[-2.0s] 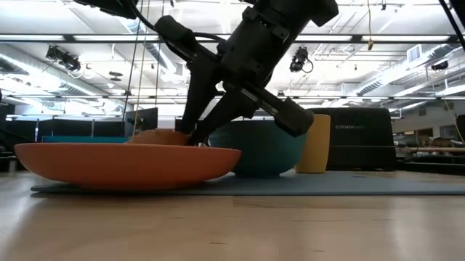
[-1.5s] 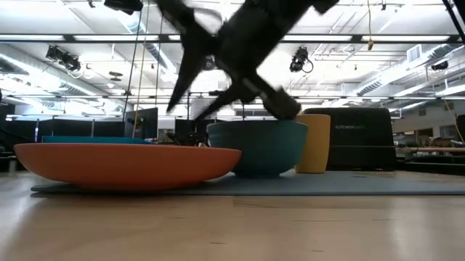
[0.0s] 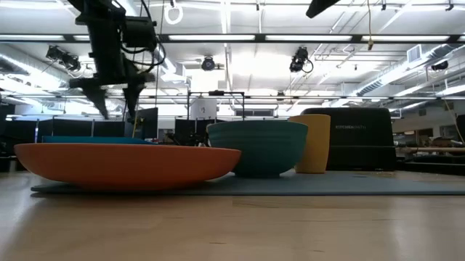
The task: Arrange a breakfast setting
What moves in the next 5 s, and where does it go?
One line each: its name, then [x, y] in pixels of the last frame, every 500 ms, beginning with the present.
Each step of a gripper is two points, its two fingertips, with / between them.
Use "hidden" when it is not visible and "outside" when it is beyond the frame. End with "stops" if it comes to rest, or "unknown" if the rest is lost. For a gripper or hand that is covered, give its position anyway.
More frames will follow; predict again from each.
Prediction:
red apple: hidden hidden hidden hidden hidden hidden hidden hidden [104, 128] [153, 70] [166, 85]
robot's left gripper: [105, 118]/[130, 117] [73, 113]/[105, 115] [77, 134]/[108, 132] [79, 134]/[100, 133] [73, 139]/[109, 136] [65, 144]/[102, 143] [63, 149]/[99, 148] [68, 161]/[102, 162] [90, 140]/[119, 137] [163, 68]/[181, 57] [169, 99]/[187, 91]
robot's right gripper: outside/[308, 18] [346, 13]/[328, 29] [392, 24]/[364, 42] [378, 29]/[353, 41] [374, 33]/[350, 44] [378, 33]/[351, 44] [376, 34]/[350, 46] [379, 33]/[352, 46] [376, 19]/[349, 31] outside/[342, 10] outside

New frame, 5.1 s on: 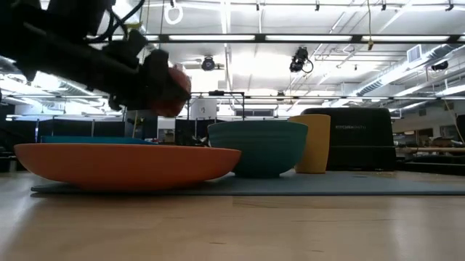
red apple: [167, 92] [170, 128] [168, 143] [170, 144] [171, 144] [169, 145] stops
orange plate: [127, 166] [127, 166] [123, 166] [116, 167] [114, 167] stops
robot's left gripper: [171, 104]/[188, 98] [170, 138]/[190, 135] [168, 153]/[188, 152] [168, 152]/[188, 154] [171, 152]/[189, 155] [170, 150]/[191, 154] [176, 134]/[196, 137] [184, 93]/[203, 85] [198, 17]/outside outside outside
robot's right gripper: outside outside outside/[312, 4] outside/[309, 9] outside/[309, 9] outside/[310, 9] outside/[312, 9] outside/[312, 8] outside/[304, 7] outside/[300, 7] outside/[297, 12]

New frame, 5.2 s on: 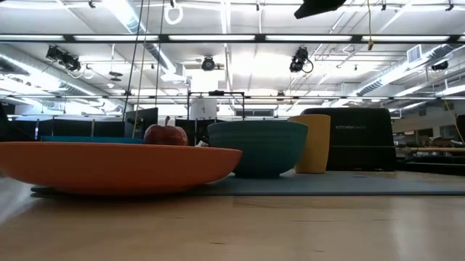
cinnamon squares cereal box: hidden hidden hidden [37, 61] [80, 22] hidden hidden [143, 4] [162, 2] [175, 2] hidden
robot's right gripper: [302, 1]/[295, 18] outside outside outside [170, 21]/[201, 45] outside outside outside outside outside outside

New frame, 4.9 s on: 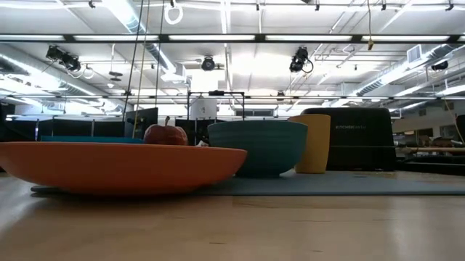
cinnamon squares cereal box: hidden [349, 9] [351, 23] [354, 38] [353, 49] [339, 47] [334, 48] [339, 42] [339, 44] [328, 41] [320, 42]
robot's left gripper: outside outside [143, 22]/[135, 8] [157, 38]/[155, 28] [160, 43]/[161, 35] [164, 33]/[165, 25] [169, 29]/[168, 23] [170, 26]/[167, 19] [171, 28]/[169, 21] [172, 24]/[168, 16] [172, 24]/[168, 16]
robot's right gripper: outside outside outside [413, 7]/[402, 16] [393, 15]/[384, 22] [373, 7]/[365, 15] [366, 1]/[360, 9] outside/[365, 7] [374, 1]/[366, 11] outside/[355, 5] outside/[348, 1]

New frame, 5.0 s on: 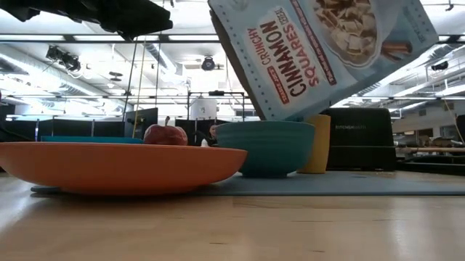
cinnamon squares cereal box: [320, 42] [323, 42] [333, 38] [331, 38] [329, 39] [333, 37] [335, 34] [332, 43] [331, 43] [339, 40] [348, 38]
robot's left gripper: [172, 24]/[168, 16] [172, 24]/[168, 16] [173, 17]/[170, 8] [176, 12]/[173, 2] [178, 17]/[175, 8] [178, 16]/[175, 7] [178, 14]/[175, 6] [178, 12]/[174, 2] [179, 13]/[175, 4] [190, 19]/[186, 10] [193, 9]/outside
robot's right gripper: outside/[348, 1] outside/[351, 1] outside outside outside outside outside outside/[357, 8] outside/[353, 7] outside/[357, 3] [382, 5]/[374, 15]

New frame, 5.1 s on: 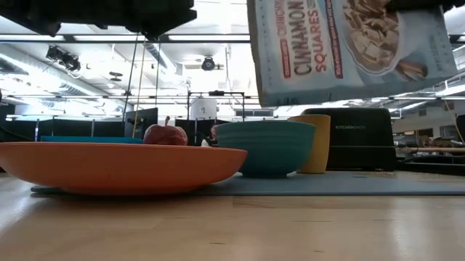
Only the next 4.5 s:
cinnamon squares cereal box: [350, 38] [357, 22] [359, 12] [353, 7] [338, 6] [323, 6] [231, 17] [171, 29] [130, 40] [98, 49]
robot's left gripper: [195, 12]/[191, 2] outside outside outside outside outside outside [107, 0]/[106, 0] outside [83, 28]/[83, 27]
robot's right gripper: [386, 8]/[377, 19] [402, 6]/[393, 17] outside outside outside outside outside/[346, 0] outside outside outside

